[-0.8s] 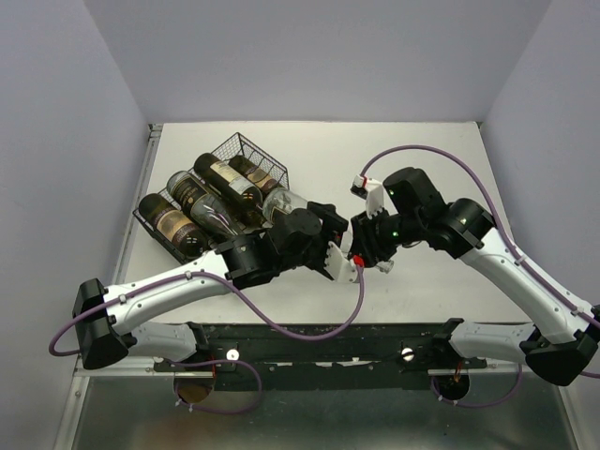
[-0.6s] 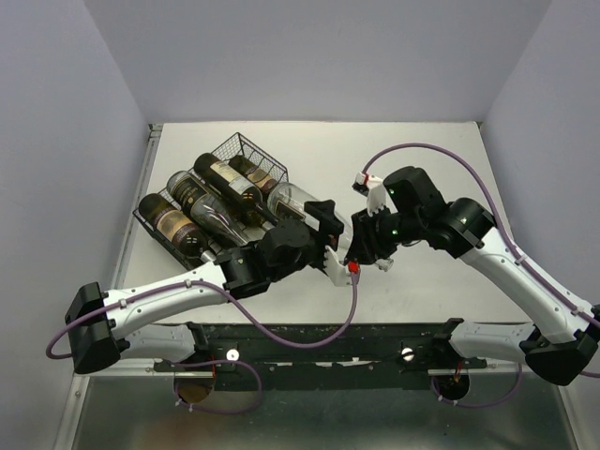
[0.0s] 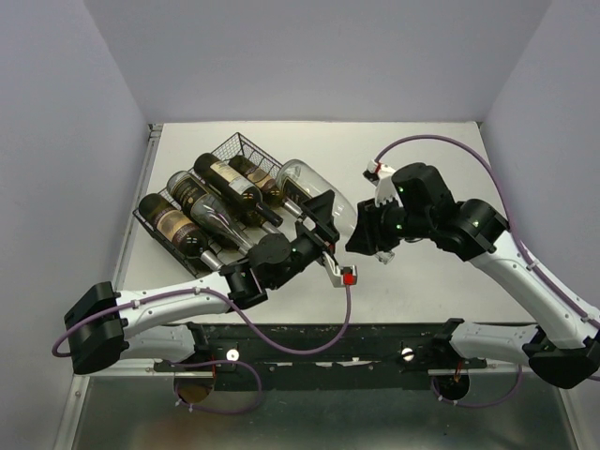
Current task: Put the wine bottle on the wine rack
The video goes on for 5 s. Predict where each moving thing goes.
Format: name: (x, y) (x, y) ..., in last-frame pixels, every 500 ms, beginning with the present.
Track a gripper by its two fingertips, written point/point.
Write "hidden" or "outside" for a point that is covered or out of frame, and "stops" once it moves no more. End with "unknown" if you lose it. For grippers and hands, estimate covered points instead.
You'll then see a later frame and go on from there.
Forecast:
clear glass wine bottle: (328, 206) (327, 188) (303, 174) (277, 160) (266, 157) (259, 163) stops
robot's left gripper: (332, 192)/(331, 215) (304, 183)/(314, 206) (223, 181)/(264, 205) (172, 213)/(210, 225) (179, 228)/(215, 239) (185, 233)/(220, 244) (187, 237)/(221, 249) (203, 243)/(234, 255) (210, 251)/(241, 258) (196, 258)/(226, 264) (182, 265)/(210, 271)
robot's right gripper: (349, 243)/(360, 239) (350, 228)/(362, 225) (321, 210)/(332, 207) (294, 196)/(305, 190) (281, 190)/(291, 184) (275, 195)/(284, 189) (276, 195)/(286, 188) (273, 192)/(289, 182) (291, 180)/(322, 170) (362, 198)/(397, 196) (388, 206)/(422, 206)

